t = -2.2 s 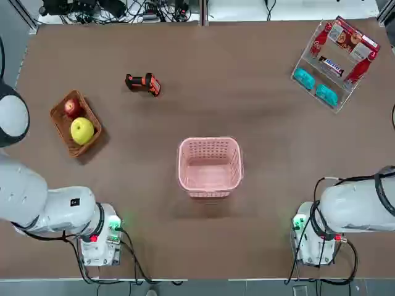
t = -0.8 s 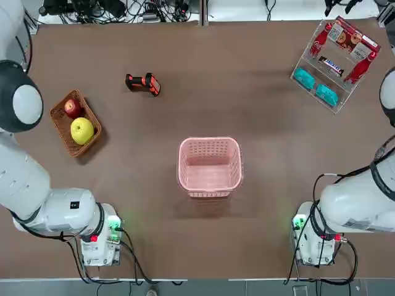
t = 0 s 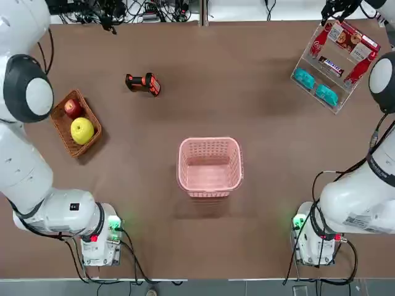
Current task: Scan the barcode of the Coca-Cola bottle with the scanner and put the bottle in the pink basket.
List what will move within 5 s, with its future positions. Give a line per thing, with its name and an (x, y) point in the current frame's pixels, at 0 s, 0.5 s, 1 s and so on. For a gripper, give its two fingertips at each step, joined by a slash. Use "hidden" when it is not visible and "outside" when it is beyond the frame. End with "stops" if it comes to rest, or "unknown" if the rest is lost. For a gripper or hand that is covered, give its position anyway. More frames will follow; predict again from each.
red Coca-Cola bottle: (320, 41) (320, 41) (320, 41) (320, 41) (320, 41) (320, 41) (319, 42) (320, 40) (322, 31) (314, 25) (272, 36)
orange and black barcode scanner: (144, 83) (144, 83) (144, 83) (144, 83) (144, 83) (144, 83) (144, 83) (144, 83) (144, 83) (144, 80) (146, 73)
left gripper: (115, 34)/(111, 23) (129, 47)/(126, 35) (135, 60)/(132, 47) (136, 70)/(134, 57) (135, 78)/(134, 64) (134, 83)/(134, 70) (135, 86)/(136, 73) (136, 87)/(137, 75) (136, 85)/(137, 77) (136, 83)/(137, 75) (139, 76)/(139, 68)
right gripper: (323, 25)/(340, 22) (322, 27)/(338, 24) (322, 29)/(335, 27) (322, 31)/(333, 30) (322, 32)/(331, 31) (322, 33)/(329, 31) (322, 32)/(328, 31) (324, 28)/(330, 28) (328, 16)/(334, 17) (320, 9)/(326, 10) (277, 20)/(283, 22)

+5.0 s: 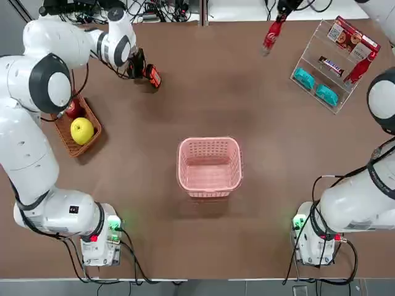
red Coca-Cola bottle: (272, 36) (239, 48) (214, 57) (203, 64) (198, 64) (197, 60) (197, 56) stops
orange and black barcode scanner: (146, 73) (154, 56) (162, 54) (167, 49) (170, 47) stops
left gripper: (139, 76)/(139, 68) (145, 60)/(146, 52) (153, 58)/(154, 50) (158, 53)/(159, 46) (161, 51)/(161, 44) stops
right gripper: (277, 20)/(283, 22) (243, 33)/(249, 35) (218, 45)/(223, 47) (207, 53)/(212, 56) (203, 53)/(207, 57) (203, 49)/(207, 52) (203, 45)/(207, 48) stops

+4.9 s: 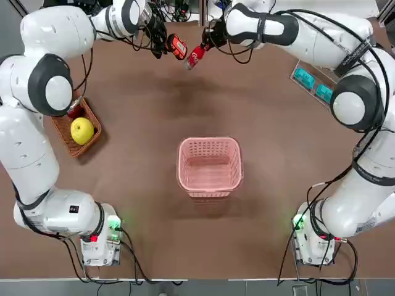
red Coca-Cola bottle: (196, 56) (202, 53) (220, 64) (221, 93) (217, 122) (212, 135) (208, 144) (204, 152) (204, 155) (205, 161) (205, 161)
orange and black barcode scanner: (170, 47) (170, 47) (170, 51) (158, 59) (150, 63) (147, 67) (147, 71) (146, 76) stops
left gripper: (161, 51)/(162, 44) (161, 52)/(162, 44) (160, 55)/(162, 48) (150, 64)/(151, 56) (141, 67)/(142, 60) (139, 71)/(140, 64) (139, 75)/(140, 68) (139, 79)/(139, 72) (139, 80)/(140, 71) (139, 83)/(140, 68) (125, 68)/(124, 54)
right gripper: (202, 44)/(206, 48) (208, 40)/(213, 43) (225, 47)/(232, 51) (225, 73)/(233, 76) (218, 103)/(226, 105) (212, 119)/(219, 120) (207, 130)/(214, 130) (201, 141)/(208, 141) (201, 143)/(209, 144) (200, 146)/(211, 146) (227, 103)/(242, 104)

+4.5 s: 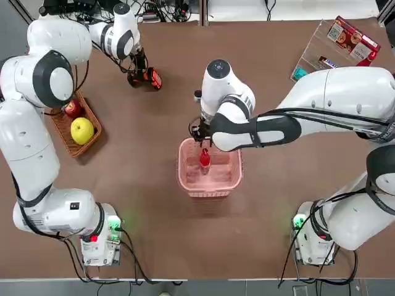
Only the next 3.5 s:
left gripper: (139, 83)/(140, 68) (125, 68)/(124, 54) (110, 54)/(109, 40) (99, 43)/(96, 29) outside outside outside outside
right gripper: (200, 146)/(211, 146) (227, 103)/(242, 104) (253, 60)/(273, 62) (275, 25)/(298, 29) outside outside outside outside

